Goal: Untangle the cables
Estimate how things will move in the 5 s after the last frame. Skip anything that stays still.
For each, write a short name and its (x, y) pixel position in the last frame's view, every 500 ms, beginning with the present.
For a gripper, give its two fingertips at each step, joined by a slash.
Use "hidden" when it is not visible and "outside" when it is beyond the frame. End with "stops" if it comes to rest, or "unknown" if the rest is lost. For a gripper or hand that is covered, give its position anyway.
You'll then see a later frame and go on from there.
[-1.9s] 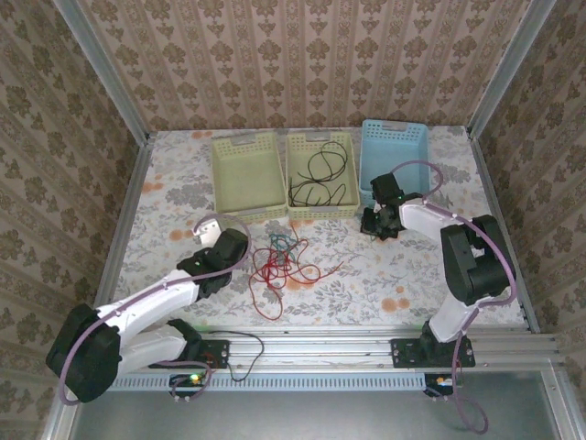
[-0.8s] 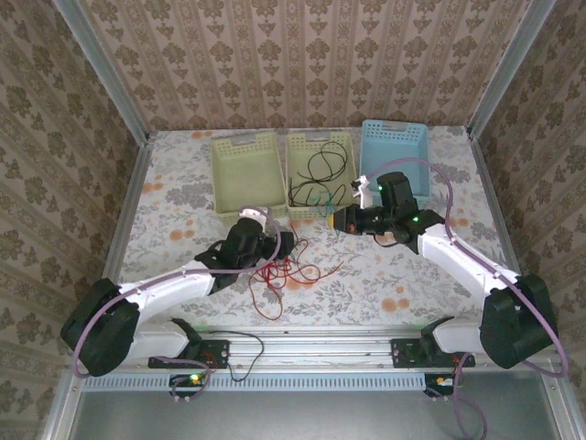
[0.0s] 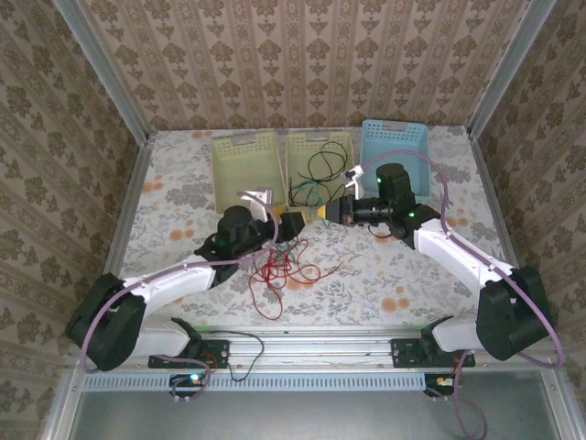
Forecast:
green cable: (311, 194) (308, 195) (318, 194) (355, 187) (395, 181) stops
green cable: (281, 243) (281, 243) (281, 243) (281, 243) (281, 243) (281, 243) (281, 243) (282, 240) (287, 226) (295, 219) (305, 212)
robot's left gripper: (285, 210)/(303, 213) (301, 206)/(303, 206) (290, 211)/(290, 211) (274, 216)/(293, 213) (257, 232)/(280, 230) (258, 235)/(281, 232) (234, 247)/(257, 239) (236, 246)/(259, 238) (257, 235)/(278, 230) (276, 226)/(293, 225) (285, 221)/(303, 222)
robot's right gripper: (318, 213)/(318, 213) (312, 213)/(312, 214) (332, 199)/(332, 199) (358, 175)/(359, 175) (388, 165)/(397, 171) (338, 193)/(353, 194) (293, 261)/(302, 254) (289, 259)/(295, 255) (303, 237)/(304, 237) (304, 236)/(305, 236) (314, 225)/(314, 225)

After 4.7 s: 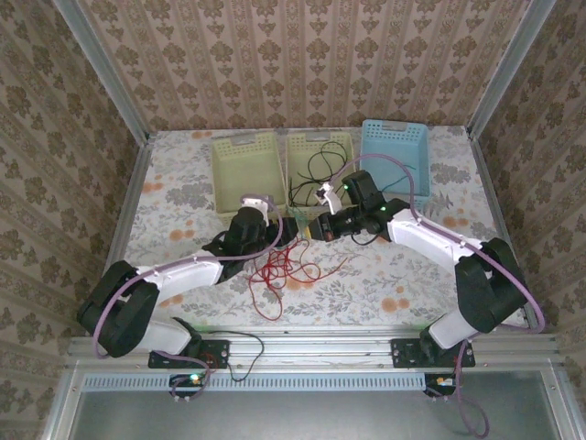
green cable: (299, 218) (309, 208) (314, 206) (352, 186) (384, 176) (405, 181) stops
robot's left gripper: (279, 223)/(295, 222) (289, 220)/(306, 221) (310, 212)/(313, 212) (313, 211)/(322, 212) (291, 227)/(309, 227) (266, 231)/(287, 229) (266, 235)/(285, 233) (280, 240)/(280, 240) (290, 225)/(291, 225) (292, 229)/(292, 229) (288, 237)/(288, 237)
robot's right gripper: (306, 234)/(306, 233) (313, 222)/(314, 222) (315, 222)/(316, 222) (337, 207)/(337, 207) (391, 181)/(392, 181) (397, 171)/(407, 180) (340, 211)/(353, 213) (343, 222)/(356, 223) (322, 217)/(332, 216) (307, 226)/(318, 226) (304, 232)/(315, 233)

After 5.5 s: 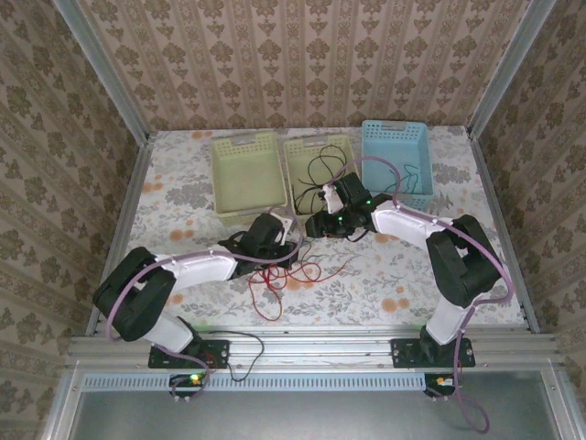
green cable: (295, 244) (301, 230) (305, 216) (307, 216) (314, 218) (341, 202) (383, 176) (384, 179) stops
black cable: (240, 352) (240, 352) (240, 352) (240, 352) (240, 352) (240, 352) (240, 352) (240, 352) (240, 352) (240, 352) (229, 359)
robot's left gripper: (296, 251)/(297, 251) (295, 230)/(295, 230) (293, 225)/(293, 225) (293, 222)/(293, 222) (280, 225)/(283, 225) (280, 223)/(292, 224) (264, 232)/(280, 232) (234, 242)/(255, 237) (242, 270)/(267, 270) (240, 334)/(265, 340) (237, 365)/(246, 369)
robot's right gripper: (307, 233)/(319, 233) (315, 228)/(328, 227) (311, 220)/(322, 220) (312, 220)/(314, 220) (326, 215)/(326, 215) (351, 196)/(352, 196) (398, 168)/(405, 175) (323, 210)/(336, 207) (309, 256)/(320, 246) (324, 243)/(337, 235) (328, 239)/(341, 231)

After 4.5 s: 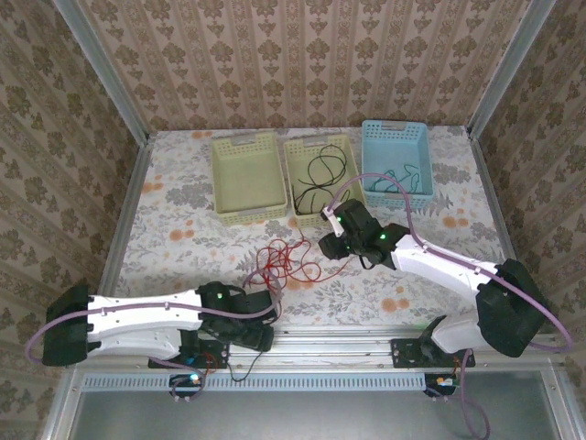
black cable: (240, 352) (229, 359) (263, 323) (282, 199) (313, 175) (328, 191) stops
red cable: (311, 259) (311, 259) (311, 259) (311, 259) (311, 259) (311, 259) (311, 253) (308, 224) (296, 170) (259, 169) (251, 192)
robot's left gripper: (240, 336)/(264, 343) (238, 365)/(244, 368) (286, 288)/(286, 288) (316, 170)/(316, 170) (321, 169)/(340, 169) (295, 190)/(323, 194) (275, 243)/(303, 250) (264, 261)/(288, 268) (262, 266)/(289, 272) (233, 251)/(263, 248) (207, 264)/(237, 257)
robot's right gripper: (324, 243)/(338, 235) (328, 239)/(342, 231) (338, 230)/(352, 226) (365, 207)/(380, 207) (363, 212)/(378, 212) (337, 252)/(351, 248) (346, 262)/(347, 262) (353, 180)/(354, 180) (337, 110)/(338, 109) (276, 118)/(276, 118) (255, 183)/(269, 180)

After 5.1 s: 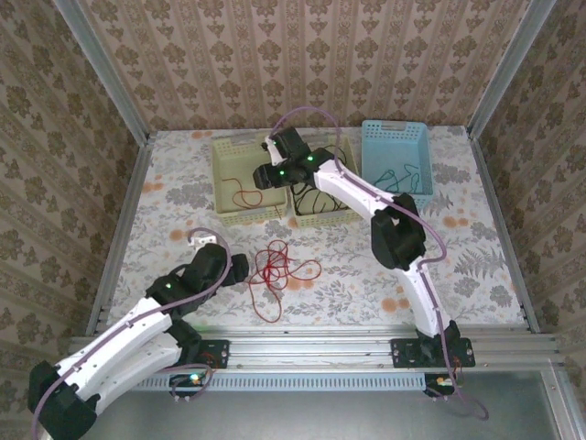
red cable: (273, 262) (273, 262) (273, 262) (268, 261) (266, 252) (262, 221) (258, 192) (265, 198) (262, 193) (257, 192) (252, 193)
robot's left gripper: (210, 266)/(240, 260) (231, 274)/(255, 271) (246, 273)/(256, 272) (261, 238)/(261, 238) (268, 220)/(268, 220) (258, 188)/(258, 188) (255, 148)/(256, 148) (265, 156)/(265, 156) (258, 152)/(258, 152) (200, 158)/(200, 158) (215, 167)/(215, 166)
robot's right gripper: (259, 180)/(273, 176) (298, 184)/(314, 179) (312, 205)/(328, 201) (322, 199)/(339, 196) (326, 199)/(343, 196) (323, 200)/(339, 198) (308, 211)/(321, 206) (261, 231)/(269, 221) (258, 220)/(258, 220) (312, 220)/(313, 220) (293, 194)/(293, 194)

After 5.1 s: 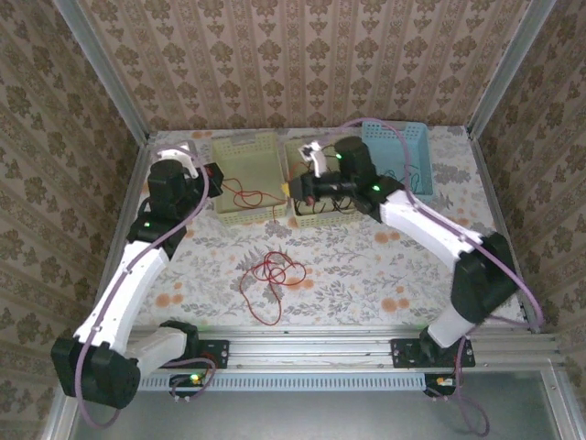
red cable: (262, 291) (262, 291) (262, 291) (262, 291) (262, 291) (261, 291) (260, 264) (259, 216) (251, 184) (252, 145) (246, 147)
red cable: (282, 270) (282, 270) (282, 270) (282, 270) (282, 270) (282, 270) (284, 266) (288, 258) (296, 258) stops
robot's left gripper: (217, 166)/(217, 166) (228, 176)/(233, 175) (226, 160)/(252, 154) (263, 233)/(291, 242) (226, 279)/(248, 280) (231, 282)/(246, 282) (244, 264)/(244, 264) (251, 192)/(251, 192) (242, 138)/(242, 138) (224, 72)/(224, 72) (243, 138)/(243, 138)
robot's right gripper: (283, 188)/(284, 188) (248, 183)/(261, 180) (289, 186)/(307, 180) (319, 228)/(337, 222) (320, 227)/(338, 222) (320, 227)/(338, 222) (320, 224)/(339, 219) (324, 219)/(343, 214) (316, 219)/(334, 213) stops

